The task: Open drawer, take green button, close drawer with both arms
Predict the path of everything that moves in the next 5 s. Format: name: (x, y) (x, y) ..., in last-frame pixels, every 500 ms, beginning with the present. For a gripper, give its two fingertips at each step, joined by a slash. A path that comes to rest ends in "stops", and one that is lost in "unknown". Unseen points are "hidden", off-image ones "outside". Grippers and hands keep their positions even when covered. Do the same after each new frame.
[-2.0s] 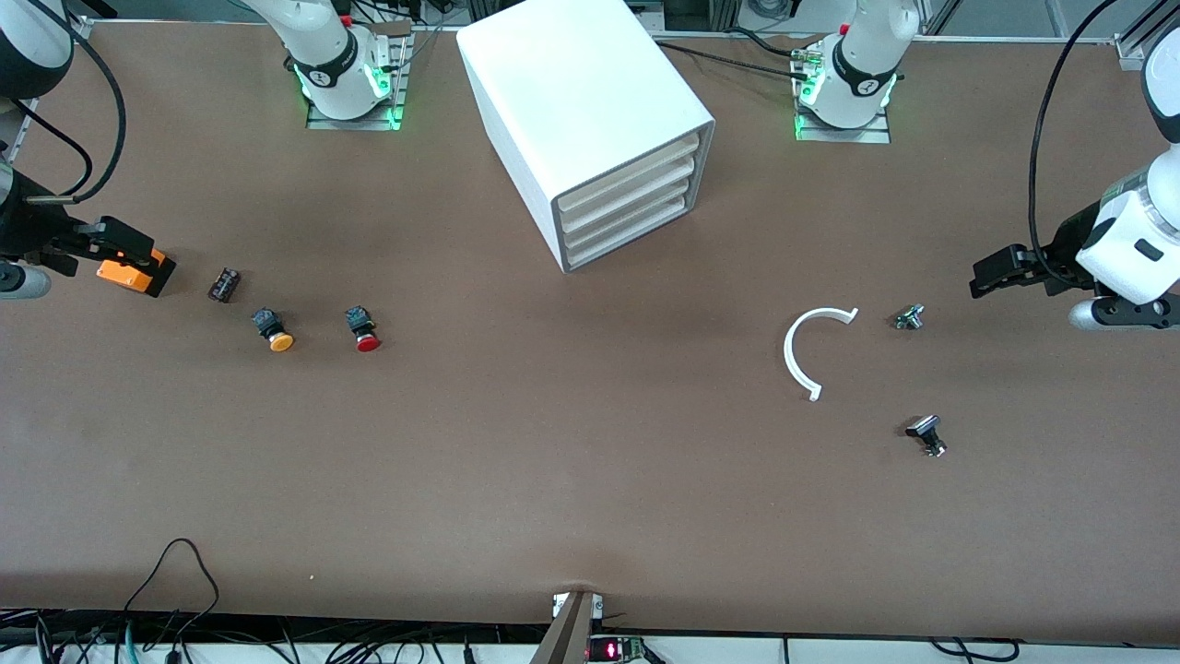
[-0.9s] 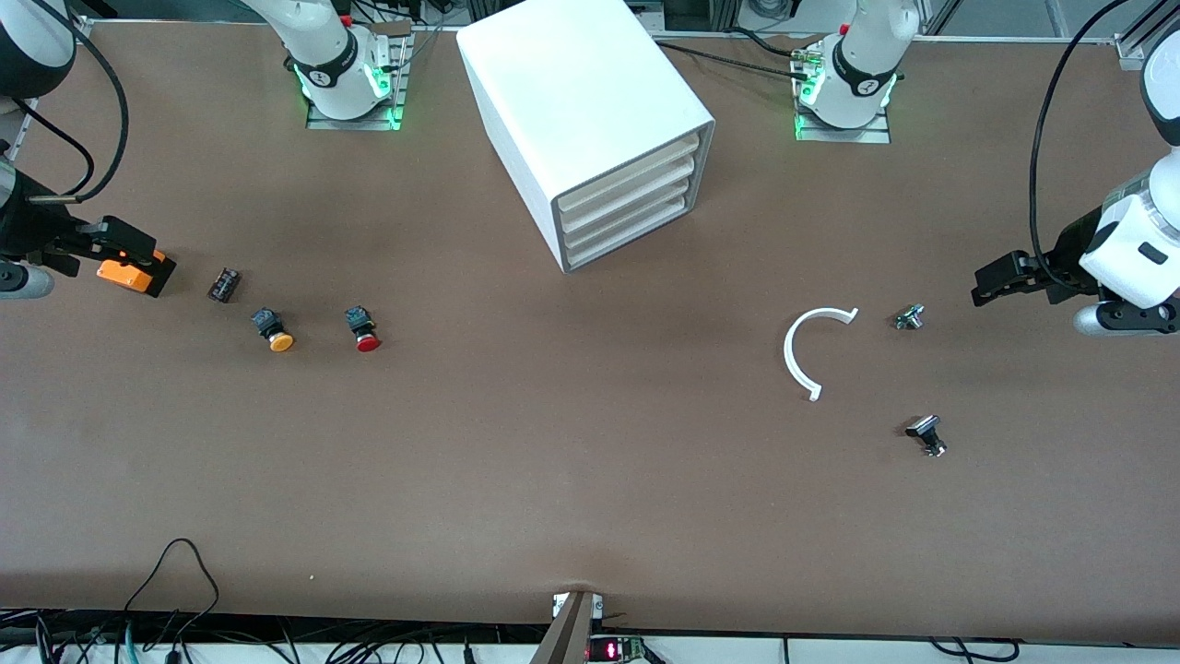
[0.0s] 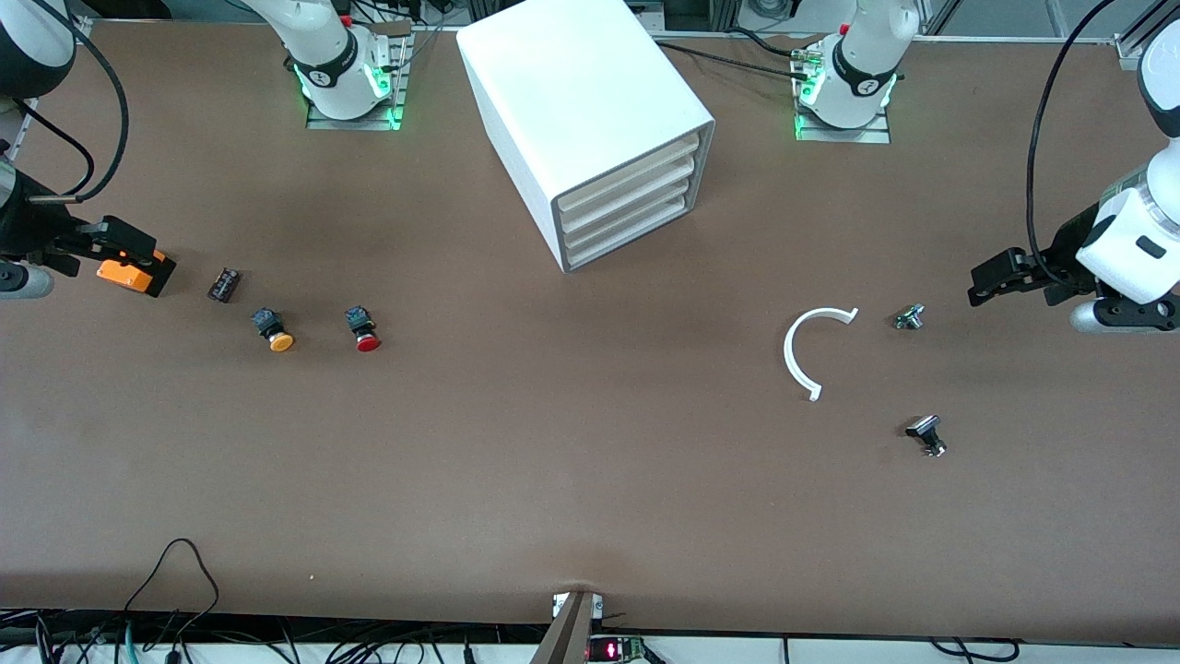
white drawer: (597, 173) (597, 173) (597, 173) (597, 173) (597, 173) (597, 173) (597, 173) (597, 173) (600, 177) (620, 208) (644, 245)
robot's left gripper: (973, 299)/(1043, 299) (948, 303)/(1017, 304) (882, 295)/(938, 298) (779, 281)/(821, 282) (725, 257)/(755, 262) (688, 230)/(708, 243) (659, 205)/(677, 221) (650, 191)/(665, 204) (648, 193)/(653, 198) (677, 249)/(680, 252) (695, 290)/(701, 296)
robot's right gripper: (79, 269)/(154, 269) (79, 269)/(154, 269) (79, 269)/(154, 269) (74, 273)/(150, 273) (90, 282)/(170, 279) (134, 285)/(208, 277) (207, 302)/(275, 290) (211, 312)/(277, 289) (215, 341)/(268, 292) (242, 343)/(274, 282) (336, 336)/(341, 273)

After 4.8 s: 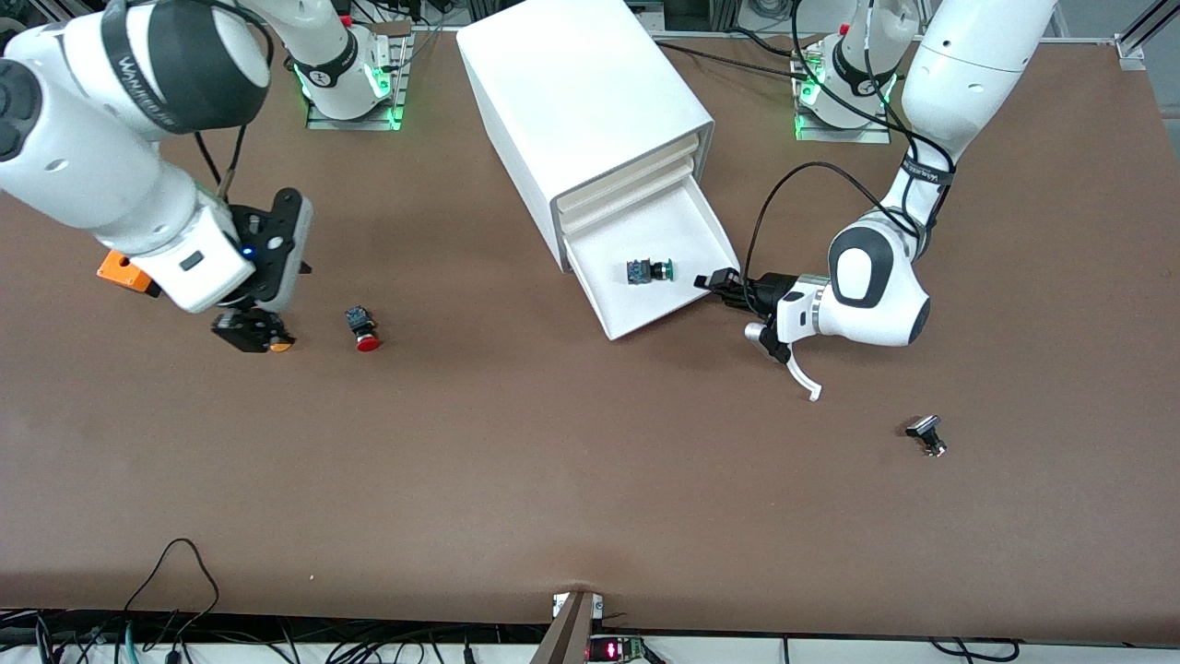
robot's left gripper: (694, 283)/(698, 286) (702, 310)/(719, 323) (764, 351)/(795, 373) (882, 317)/(932, 357) (985, 258)/(1056, 295) (986, 248)/(1062, 271) (996, 244)/(1072, 260) stops
robot's right gripper: (284, 340)/(301, 275) (429, 312)/(420, 253) (547, 285)/(523, 232) (609, 274)/(586, 223) (634, 288)/(612, 240) (640, 302)/(621, 256) (645, 311)/(630, 265) (649, 305)/(636, 259) (648, 309)/(637, 263) (649, 311)/(639, 266) (650, 306)/(643, 277)

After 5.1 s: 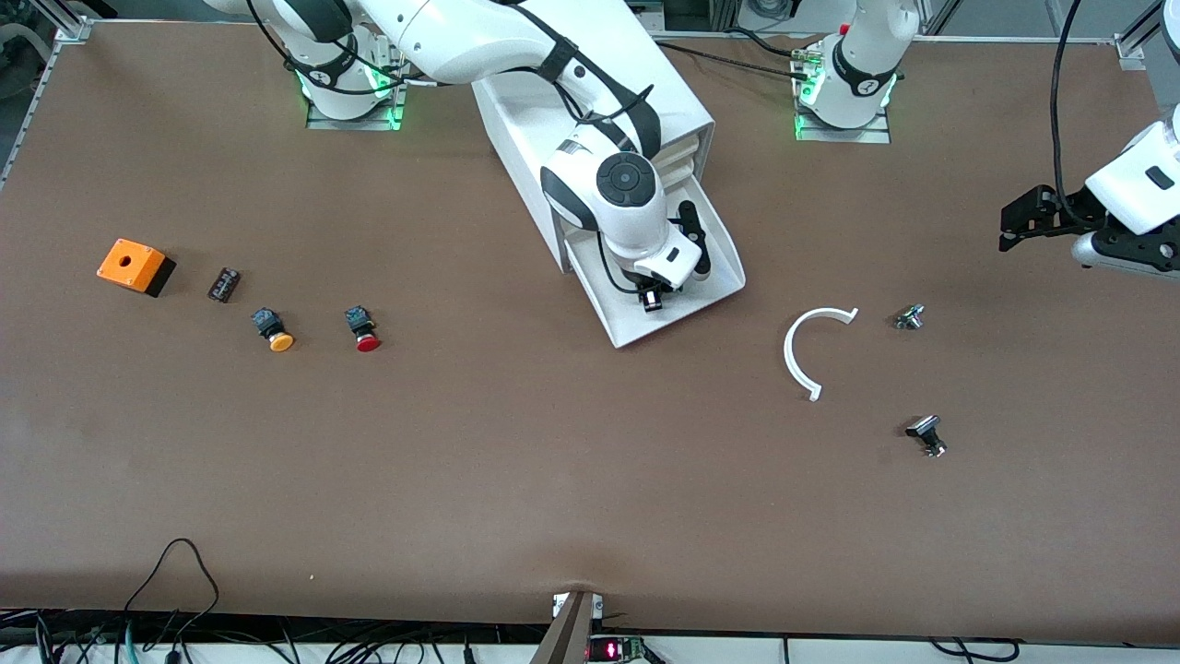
white drawer: (649, 251) (649, 251) (649, 251) (649, 251) (649, 251) (649, 251) (649, 251) (649, 251) (637, 234) (611, 194) (598, 175)
green push button: (655, 282) (647, 291) (603, 295) (500, 353) (420, 396) (370, 421) (364, 420) (360, 414) stops
robot's left gripper: (1004, 246)/(1080, 261) (1004, 246)/(1080, 261) (1001, 248)/(1076, 263) (974, 268)/(1042, 283) (958, 280)/(1021, 295) (850, 329)/(904, 330) (752, 358)/(799, 347) (705, 355)/(747, 340) (665, 322)/(707, 308) (635, 250)/(679, 239) (636, 224)/(680, 214)
robot's right gripper: (651, 306)/(645, 280) (640, 307)/(636, 285) (589, 305)/(591, 281) (499, 361)/(508, 337) (397, 400)/(412, 377) (347, 428)/(359, 405) (348, 426)/(355, 405) (342, 420)/(348, 399) (336, 434)/(351, 390) (336, 440)/(354, 387) (326, 440)/(356, 387)

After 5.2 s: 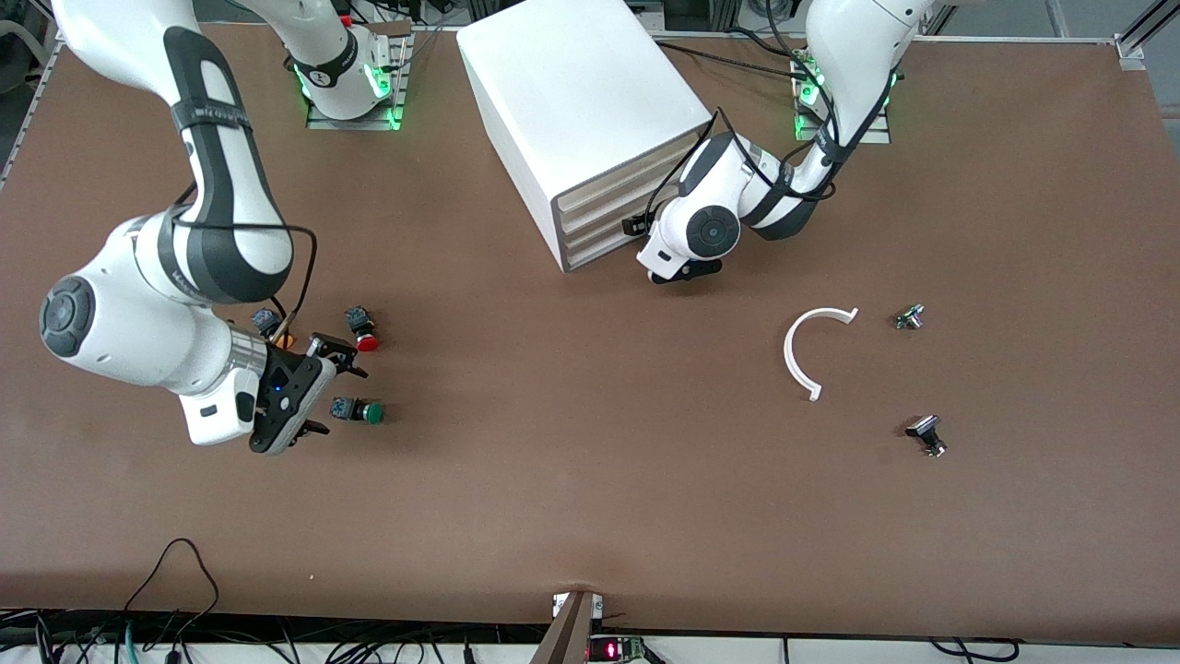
robot's left gripper: (635, 221)/(678, 212) (661, 264)/(706, 255) (772, 323)/(818, 321) (874, 293)/(936, 300) (965, 249)/(1039, 252) (957, 263)/(1029, 266) (962, 271)/(1036, 274) (977, 272)/(1053, 274) stops
robot's right gripper: (325, 427)/(360, 376) (315, 382)/(365, 344) (296, 319)/(359, 303) (188, 282)/(261, 279) (91, 284)/(166, 285) (74, 264)/(150, 263) (73, 261)/(148, 263) (65, 266)/(140, 271) (35, 248)/(110, 257) (10, 200)/(87, 211) outside/(55, 110)

